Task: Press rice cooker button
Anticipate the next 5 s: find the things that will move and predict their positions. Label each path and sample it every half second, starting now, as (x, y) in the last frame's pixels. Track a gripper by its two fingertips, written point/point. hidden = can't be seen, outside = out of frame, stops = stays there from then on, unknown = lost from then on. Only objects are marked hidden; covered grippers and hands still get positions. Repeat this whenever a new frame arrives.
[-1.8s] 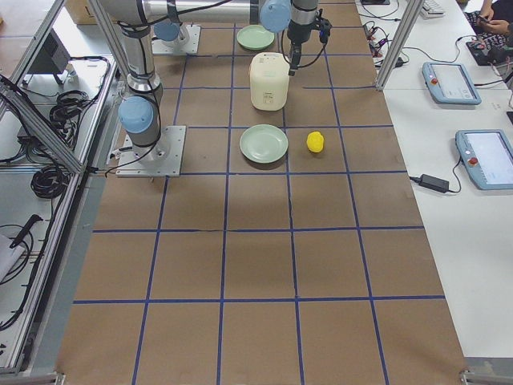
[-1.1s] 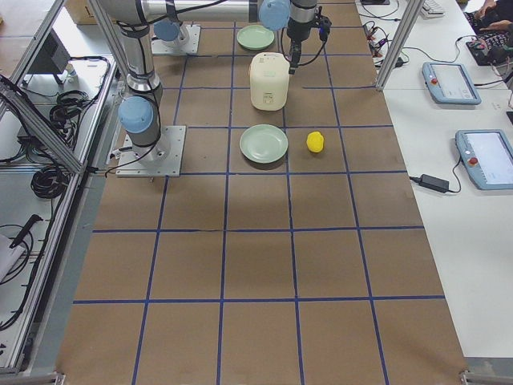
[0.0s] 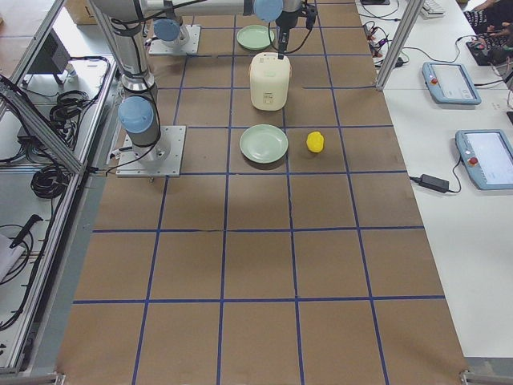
robot's right gripper: (281, 47)/(280, 59) (277, 62)/(277, 63) (275, 67)/(275, 67) (272, 68)/(272, 69) (272, 70)/(272, 70) stops

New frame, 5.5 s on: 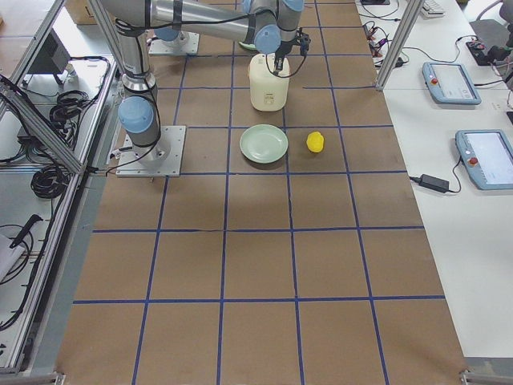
robot's right gripper: (275, 73)/(275, 74) (275, 74)/(275, 74) (275, 72)/(275, 73) (274, 73)/(274, 74) (274, 74)/(273, 74) (274, 73)/(274, 74) (272, 72)/(272, 73) (271, 73)/(270, 74) (271, 74)/(271, 75) (272, 71)/(272, 72) (287, 53)/(286, 61)

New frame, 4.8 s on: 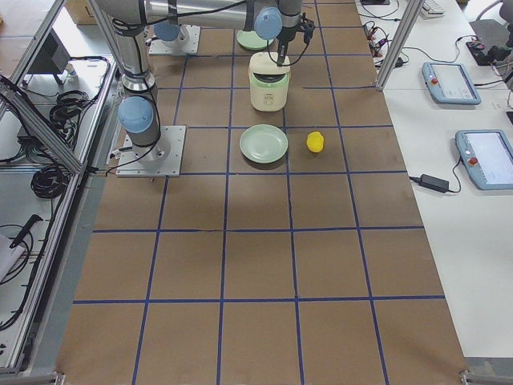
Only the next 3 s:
cream rice cooker: (269, 80) (269, 71) (269, 66) stops
robot's right gripper: (280, 62)/(279, 64) (293, 43)/(291, 58) (295, 44)/(295, 60) (295, 45)/(295, 61) (293, 47)/(293, 63) (285, 47)/(284, 63) (282, 49)/(281, 64)

